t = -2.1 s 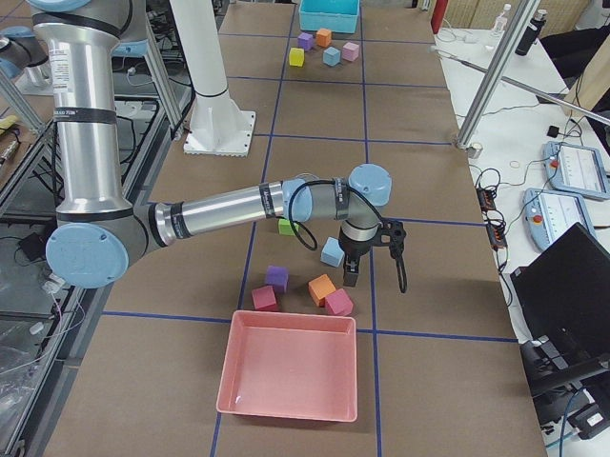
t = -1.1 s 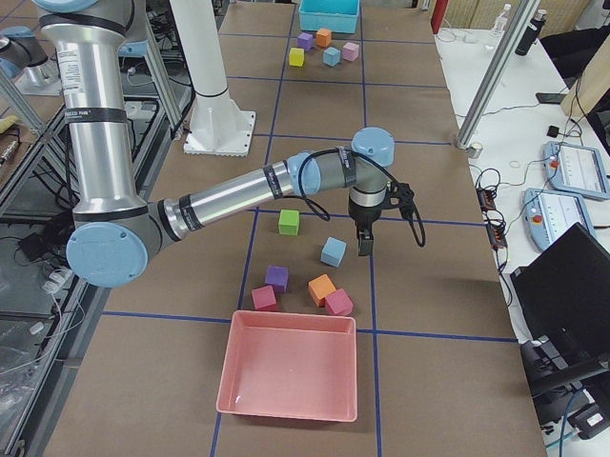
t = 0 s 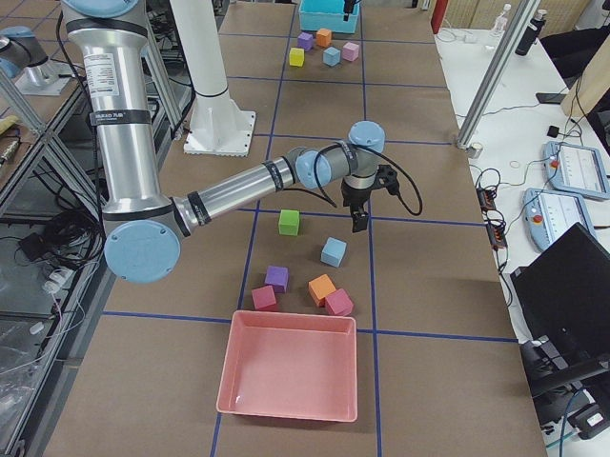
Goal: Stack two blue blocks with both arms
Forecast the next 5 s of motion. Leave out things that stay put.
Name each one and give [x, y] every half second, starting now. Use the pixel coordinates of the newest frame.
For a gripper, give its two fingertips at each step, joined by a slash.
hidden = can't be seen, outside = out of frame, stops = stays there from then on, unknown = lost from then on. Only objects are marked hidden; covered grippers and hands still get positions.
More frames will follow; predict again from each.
robot's right gripper: [346, 207]/[355, 231] [347, 215]/[360, 237] [339, 217]/[357, 234] [330, 223]/[351, 239] [327, 226]/[348, 240] [327, 231]/[349, 245] [328, 235]/[350, 248] [329, 238]/[351, 251] [326, 242]/[348, 256] [325, 244]/[347, 258] [324, 249]/[345, 262]

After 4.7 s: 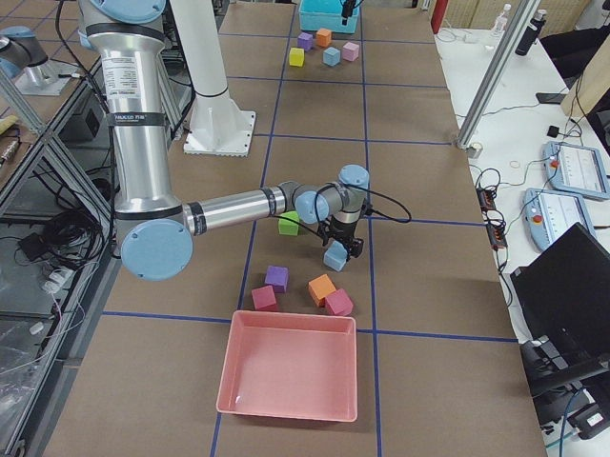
light blue block: [335, 256] [334, 256] [336, 245] [341, 215] [345, 187] [337, 165] [331, 148] [331, 143] [330, 139] stops
robot's left gripper: [349, 15]/[344, 23] [349, 15]/[344, 23] [349, 16]/[344, 24] [349, 20]/[342, 28] [346, 29]/[338, 37] [341, 34]/[335, 43] [338, 39]/[332, 48] [337, 44]/[329, 52] stops
robot's right gripper: [325, 245]/[347, 259] [325, 250]/[343, 262] [329, 247]/[342, 256] [338, 220]/[351, 229] [341, 182]/[352, 192] [334, 154]/[341, 165] [328, 143]/[333, 154] [326, 137]/[329, 147] [329, 134]/[331, 144] stops

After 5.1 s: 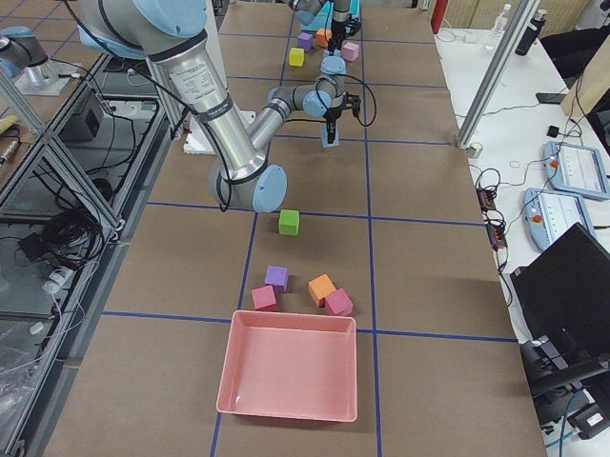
light blue block: [330, 136] [335, 134] [340, 132] [343, 131] [344, 131] [345, 134] [345, 134] [345, 134] hidden hidden hidden
light blue block: [332, 56] [331, 57] [331, 57] [331, 57] [332, 54] [336, 55] [346, 58] [352, 74] [352, 90] [351, 102] [349, 113]
robot's left gripper: [338, 49]/[331, 56] [337, 51]/[331, 57] [336, 52]/[331, 57] [336, 50]/[332, 55] [338, 49]/[333, 54] [340, 48]/[336, 54] [352, 50]/[350, 57] [359, 65]/[360, 73] [357, 88]/[359, 97] [355, 101]/[357, 110] [352, 107]/[355, 116]
robot's right gripper: [330, 132]/[330, 142] [332, 130]/[332, 140] [339, 129]/[340, 139] [343, 126]/[344, 136] [344, 128]/[344, 137] [345, 121]/[346, 136] [356, 124]/[358, 141] [368, 146]/[373, 164] [372, 159]/[378, 178] [373, 163]/[379, 182] [372, 166]/[378, 184]

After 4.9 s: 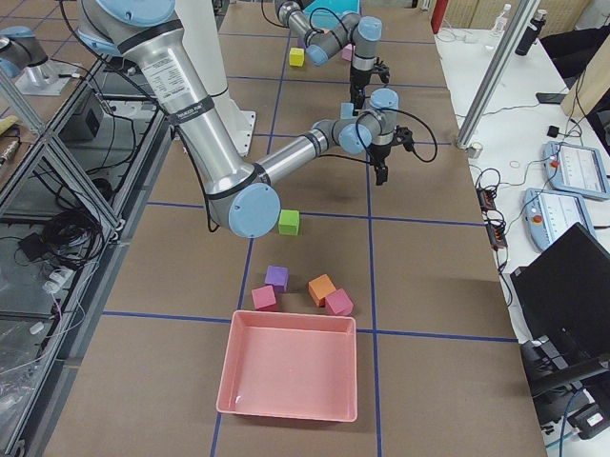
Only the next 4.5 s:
robot's left gripper: [352, 106]/[355, 115] [351, 110]/[354, 118] [351, 111]/[354, 120] [351, 112]/[354, 122] [351, 111]/[354, 122] [358, 98]/[361, 110] [379, 52]/[377, 60] [385, 3]/[379, 12] outside outside
robot's right gripper: [372, 165]/[379, 184] [372, 167]/[378, 185] [372, 167]/[378, 186] [372, 167]/[378, 186] [372, 167]/[378, 186] [380, 162]/[386, 181] [389, 172]/[394, 195] [367, 217]/[371, 243] [347, 242]/[345, 271] [333, 255]/[330, 285]

